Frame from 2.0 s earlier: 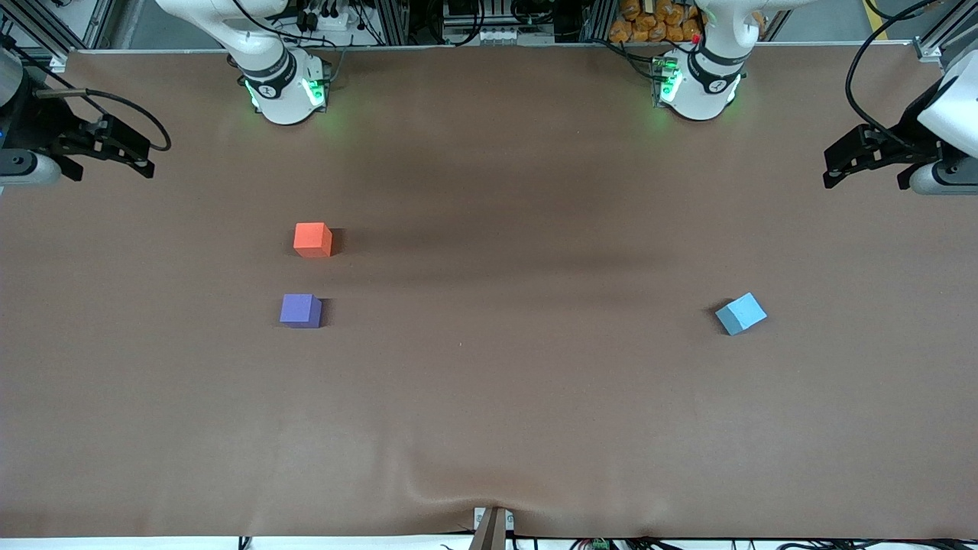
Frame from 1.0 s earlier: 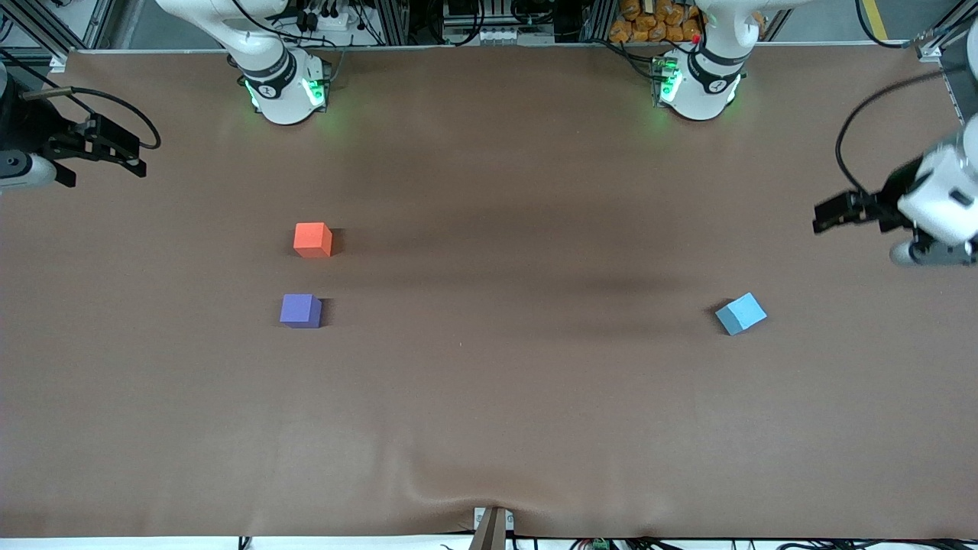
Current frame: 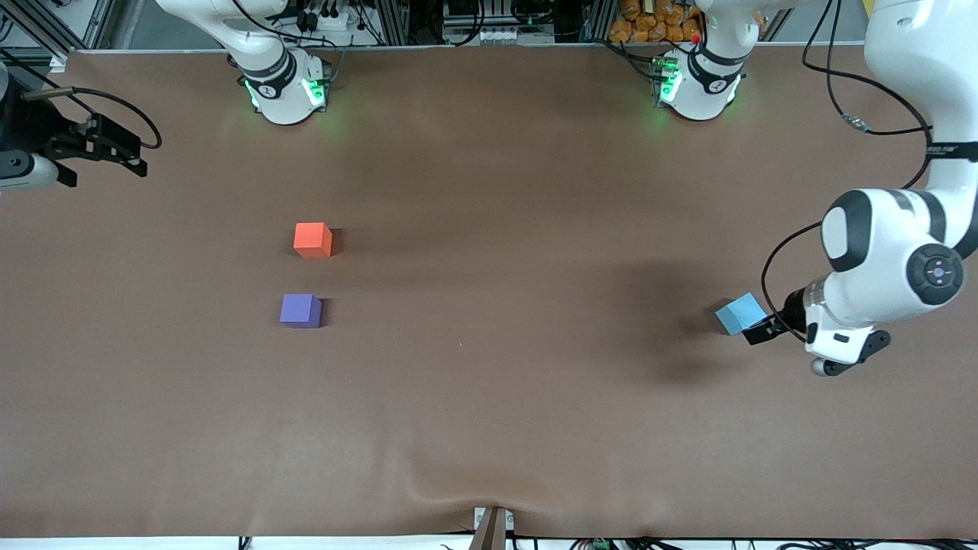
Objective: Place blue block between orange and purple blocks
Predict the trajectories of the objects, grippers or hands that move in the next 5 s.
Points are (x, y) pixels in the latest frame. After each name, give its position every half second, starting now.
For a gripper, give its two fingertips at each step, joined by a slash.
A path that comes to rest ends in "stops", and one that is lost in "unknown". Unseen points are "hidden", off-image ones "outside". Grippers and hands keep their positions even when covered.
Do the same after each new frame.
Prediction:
light blue block: (741, 313) (741, 313) (742, 312) (744, 309) (706, 309) (660, 309) (549, 278) hidden hidden (481, 238) (481, 238)
robot's left gripper: (748, 335)/(785, 314) (732, 331)/(767, 311) (738, 319)/(773, 300) (735, 315)/(766, 298) (741, 321)/(764, 309) (671, 310)/(697, 301) (539, 266)/(565, 259) (471, 231)/(496, 230) (464, 224)/(504, 223) (535, 239)/(583, 225) (658, 260)/(711, 238)
robot's right gripper: (79, 181)/(144, 171) (82, 183)/(146, 173) (81, 183)/(145, 173) (75, 182)/(139, 173) (75, 182)/(139, 173) (77, 182)/(141, 173) (83, 191)/(145, 182) (127, 229)/(182, 219) (171, 256)/(222, 248) (271, 245)/(320, 241) (420, 237)/(464, 228)

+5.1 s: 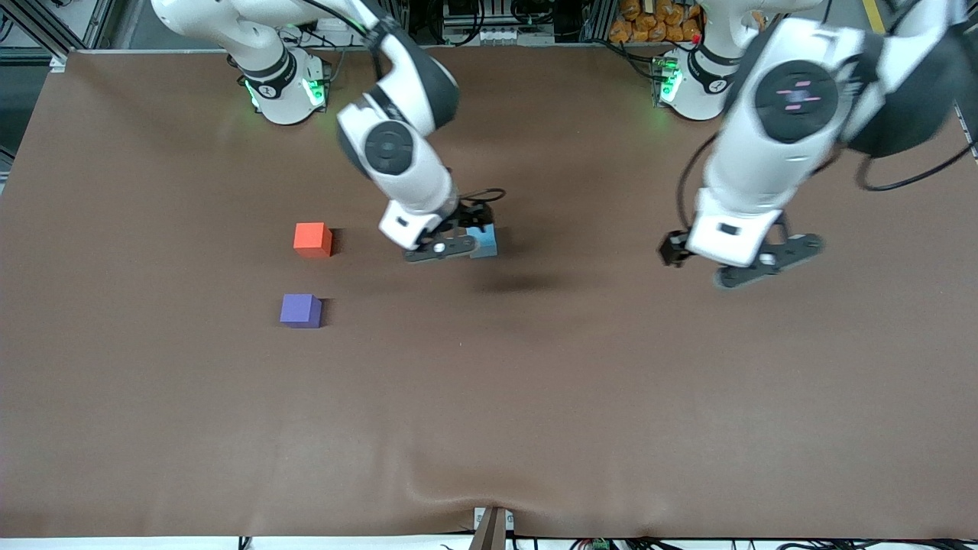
light blue block: (481, 238) (481, 238) (481, 238) (469, 243) (378, 277) (324, 277) (300, 277) stops
robot's left gripper: (680, 261)/(733, 239) (763, 244)/(824, 232) (808, 212)/(873, 212) (813, 182)/(880, 183) (811, 178)/(877, 179) (837, 181)/(903, 179) (838, 180)/(905, 181) (832, 183)/(899, 182) (827, 186)/(892, 183) stops
robot's right gripper: (438, 237)/(481, 228) (458, 238)/(497, 232) (466, 243)/(504, 238) (464, 249)/(488, 247) (351, 274)/(379, 275) (292, 279)/(318, 280) (281, 278)/(306, 278) (284, 275)/(308, 275) (290, 277)/(314, 278) stops

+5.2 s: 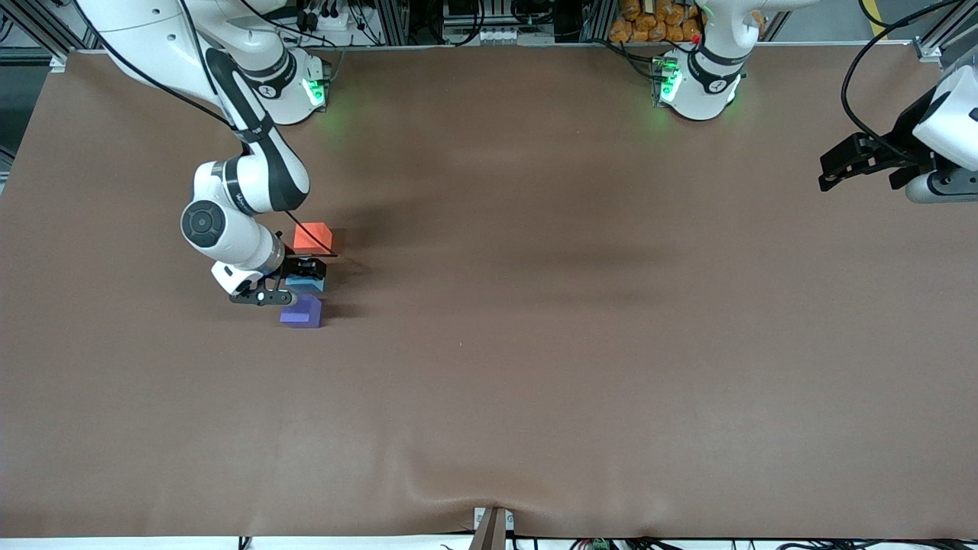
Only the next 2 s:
robot's right gripper: (288, 275)/(319, 276) (257, 278)/(300, 279) (164, 275)/(215, 277) (110, 226)/(169, 227) (85, 179)/(146, 181)

